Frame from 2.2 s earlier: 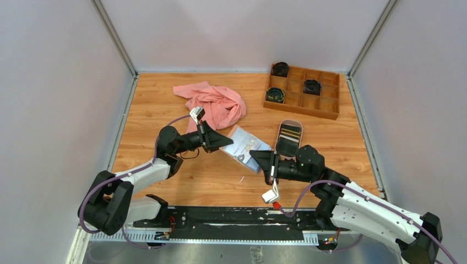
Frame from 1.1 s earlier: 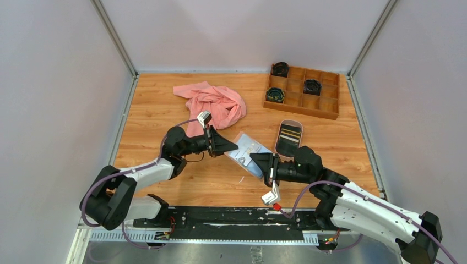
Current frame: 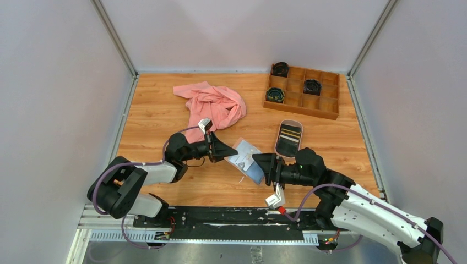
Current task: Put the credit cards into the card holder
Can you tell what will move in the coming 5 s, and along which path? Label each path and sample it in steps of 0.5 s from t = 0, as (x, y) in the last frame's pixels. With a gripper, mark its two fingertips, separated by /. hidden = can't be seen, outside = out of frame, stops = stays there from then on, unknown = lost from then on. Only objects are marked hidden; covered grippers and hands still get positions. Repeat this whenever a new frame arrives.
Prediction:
pink card holder with blue sleeves: (247, 160) (247, 160) (248, 161) (248, 164) (247, 168) (248, 171) stops
robot's left gripper: (238, 152)/(238, 152) (237, 152)/(237, 152) (237, 152)/(237, 152) (236, 157)/(236, 157) (236, 159)/(236, 159) (239, 162)/(239, 162) stops
robot's right gripper: (258, 162)/(252, 156) (261, 163)/(255, 156) (264, 164)/(257, 156) (265, 164)/(259, 153) (260, 172)/(253, 159) (257, 174)/(249, 160) (256, 176)/(247, 162) (253, 173)/(245, 159) (252, 172)/(246, 158) (250, 177)/(243, 163) (248, 176)/(241, 162)

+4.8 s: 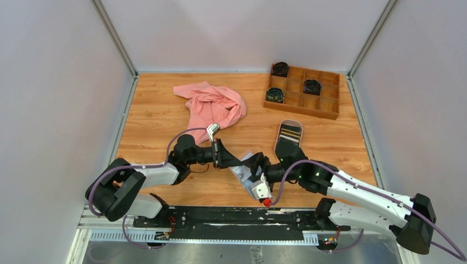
pink card holder with blue sleeves: (248, 174) (248, 174) (247, 176) (243, 174) (236, 171) (234, 172) hidden hidden (240, 172) stops
robot's left gripper: (242, 164)/(242, 164) (242, 163)/(242, 163) (240, 165)/(240, 165) (233, 164)/(233, 164) (225, 164)/(225, 164) (228, 161)/(228, 162) (230, 165)/(237, 170) (239, 170)/(248, 176) (239, 176)/(246, 179) (238, 177)/(241, 178) (239, 177)/(240, 178)
robot's right gripper: (248, 177)/(241, 163) (248, 176)/(242, 161) (254, 174)/(247, 156) (272, 148)/(274, 127) (278, 149)/(282, 133) (276, 156)/(281, 143) (275, 157)/(278, 144) (273, 159)/(275, 149) (265, 168)/(266, 160) (254, 176)/(256, 168) (260, 181)/(252, 169)

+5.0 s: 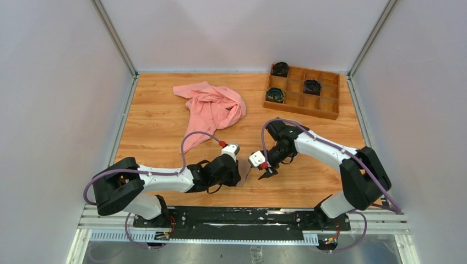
robot's left gripper: (239, 177)/(240, 178) (239, 178)/(240, 178) (237, 178)/(238, 178) (237, 177)/(239, 178) (237, 177)/(239, 178) (238, 178)/(239, 178) (238, 177)/(239, 178) (230, 173)/(235, 174) (225, 171)/(233, 172) (231, 178)/(236, 178) (236, 180)/(241, 180)
robot's right gripper: (258, 179)/(251, 169) (253, 179)/(247, 172) (249, 176)/(249, 176) (249, 174)/(247, 171) (249, 175)/(246, 173) (248, 177)/(248, 177) (243, 175)/(243, 175) (246, 174)/(246, 174) (246, 174)/(246, 174) (247, 170)/(247, 170) (258, 161)/(250, 150)

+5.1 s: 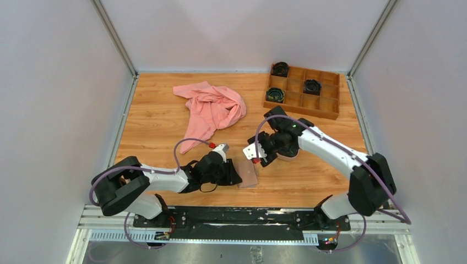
robot's left gripper: (237, 180)/(242, 180) (239, 180)/(243, 179) (237, 179)/(242, 178) (238, 178)/(243, 177) (238, 176)/(243, 175) (229, 166)/(235, 166) (216, 155)/(231, 160) (221, 162)/(233, 167) (231, 161)/(235, 163) (232, 166)/(232, 166) (231, 169)/(231, 169)
robot's right gripper: (259, 159)/(251, 147) (262, 166)/(265, 156) (256, 171)/(261, 166) (260, 165)/(260, 165) (248, 156)/(248, 156) (248, 155)/(248, 155) (249, 156)/(249, 156) (248, 156)/(248, 156) (247, 156)/(247, 156) (242, 168)/(242, 167) (244, 172)/(243, 168)

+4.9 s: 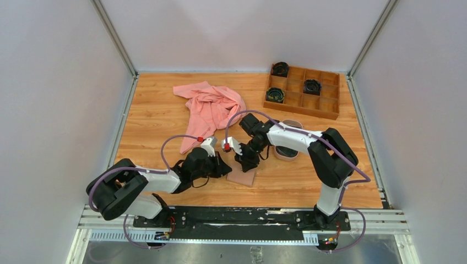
robot's left gripper: (231, 169)/(231, 169) (231, 169)/(231, 169) (231, 169)/(231, 169) (230, 169)/(231, 169) (231, 169)/(231, 169) (228, 169)/(233, 169) (229, 164)/(230, 164) (239, 167)/(239, 167) stops

